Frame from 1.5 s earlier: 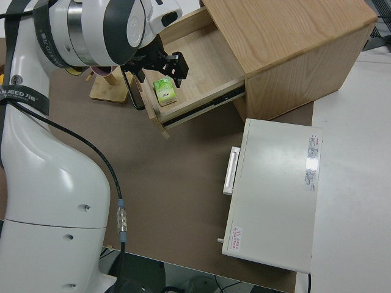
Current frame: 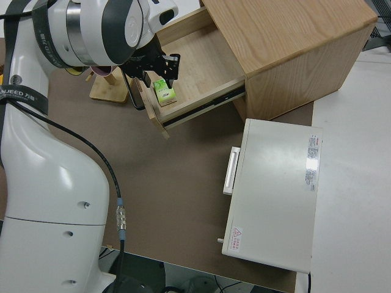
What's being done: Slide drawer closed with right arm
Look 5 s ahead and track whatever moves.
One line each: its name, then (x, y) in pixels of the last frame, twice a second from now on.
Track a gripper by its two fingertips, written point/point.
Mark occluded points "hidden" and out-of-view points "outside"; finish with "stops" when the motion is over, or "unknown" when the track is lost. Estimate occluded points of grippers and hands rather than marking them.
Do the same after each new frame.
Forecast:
wooden drawer with black handle: (178, 71) (178, 71) (178, 71) (178, 71) (178, 71) (178, 71) (178, 71) (178, 71) (184, 68) (198, 62) (211, 56)
small green box: (164, 92) (164, 92) (164, 92) (164, 92) (164, 92) (164, 92) (164, 92) (164, 92) (170, 89) (184, 82) (198, 76)
black robot gripper: (148, 87)/(170, 88) (153, 87)/(163, 88) (146, 88)/(150, 88) (126, 90)/(130, 90) (112, 95)/(116, 94) (98, 100)/(101, 98) (96, 103)/(100, 100) (114, 103)/(118, 100) (131, 100)/(134, 97) (145, 95)/(150, 92) (160, 90)/(165, 87)

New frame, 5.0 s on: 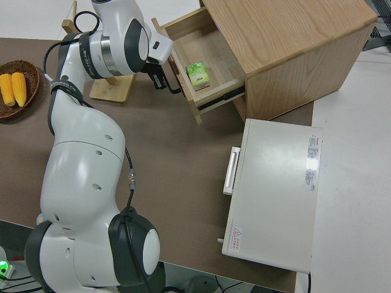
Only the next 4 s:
wooden drawer with black handle: (211, 56) (229, 47) (248, 38) (255, 34) (258, 33) stops
small green box: (198, 76) (216, 67) (234, 59) hidden hidden hidden hidden hidden hidden
black robot gripper: (160, 90)/(165, 87) (180, 86)/(185, 84) (200, 83)/(205, 80) (209, 82)/(213, 79) (200, 79)/(205, 76) (178, 77)/(183, 74) (153, 81)/(157, 79) (147, 87)/(154, 86) (148, 93)/(159, 94)

